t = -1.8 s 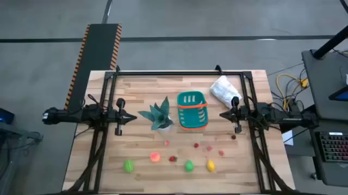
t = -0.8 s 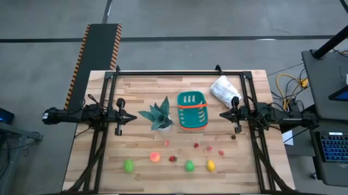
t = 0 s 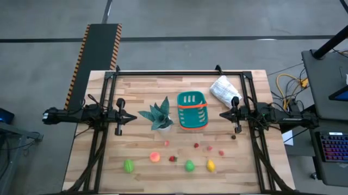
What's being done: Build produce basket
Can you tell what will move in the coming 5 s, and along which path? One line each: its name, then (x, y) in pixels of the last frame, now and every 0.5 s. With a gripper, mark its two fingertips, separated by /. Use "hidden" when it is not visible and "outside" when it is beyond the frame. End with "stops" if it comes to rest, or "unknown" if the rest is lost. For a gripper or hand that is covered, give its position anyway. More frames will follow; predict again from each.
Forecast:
robot's right gripper: (219, 115)/(219, 115) (219, 115)/(219, 115) (219, 115)/(219, 115) (219, 115)/(219, 115) (219, 115)/(219, 115) (219, 115)/(219, 115) (220, 113)/(220, 113) (232, 116)/(229, 110) (229, 120)/(224, 112) (217, 127)/(217, 119) (216, 146)/(220, 139)

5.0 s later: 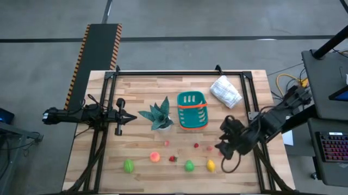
robot's right gripper: (216, 146)/(220, 139) (218, 158)/(224, 153) (213, 164)/(220, 159) (211, 164)/(218, 160) (208, 164)/(216, 161) (204, 167)/(213, 163) stops

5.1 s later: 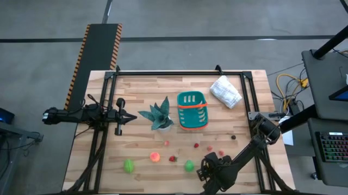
robot's right gripper: (207, 165)/(213, 162) (206, 158)/(212, 154) (200, 143)/(205, 138) (196, 129)/(201, 123) (195, 119)/(200, 113) (196, 116)/(201, 111) (198, 114)/(203, 110) (196, 114)/(201, 110) stops

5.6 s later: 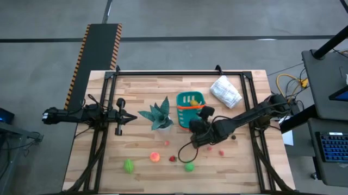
robot's right gripper: (193, 120)/(196, 113) (193, 114)/(195, 107) (194, 108)/(195, 101) (194, 103)/(195, 96) (192, 96)/(194, 89) (191, 91)/(193, 84) (191, 90)/(194, 82) (199, 102)/(201, 93) (211, 122)/(210, 113) (222, 133)/(223, 125) (228, 136)/(230, 128)

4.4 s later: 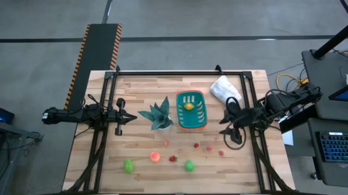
robot's right gripper: (220, 132)/(220, 124) (228, 135)/(229, 128) (230, 136)/(233, 129) (232, 139)/(238, 131) (233, 138)/(240, 130) (231, 138)/(238, 130) stops

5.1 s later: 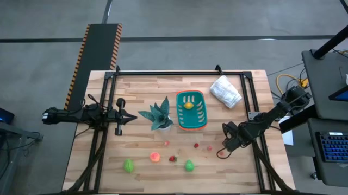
dark blackberry: hidden hidden hidden hidden hidden (218, 131) (211, 140) (211, 156) (211, 159) (207, 145) (204, 133)
robot's right gripper: (229, 140)/(237, 133) (231, 138)/(235, 135) (232, 137)/(234, 135) (232, 137)/(234, 135) (225, 135)/(227, 133) (216, 131)/(218, 128) (210, 138)/(210, 135) (211, 162)/(209, 159) (211, 162)/(209, 159) (204, 147)/(203, 143) (202, 130)/(203, 127)

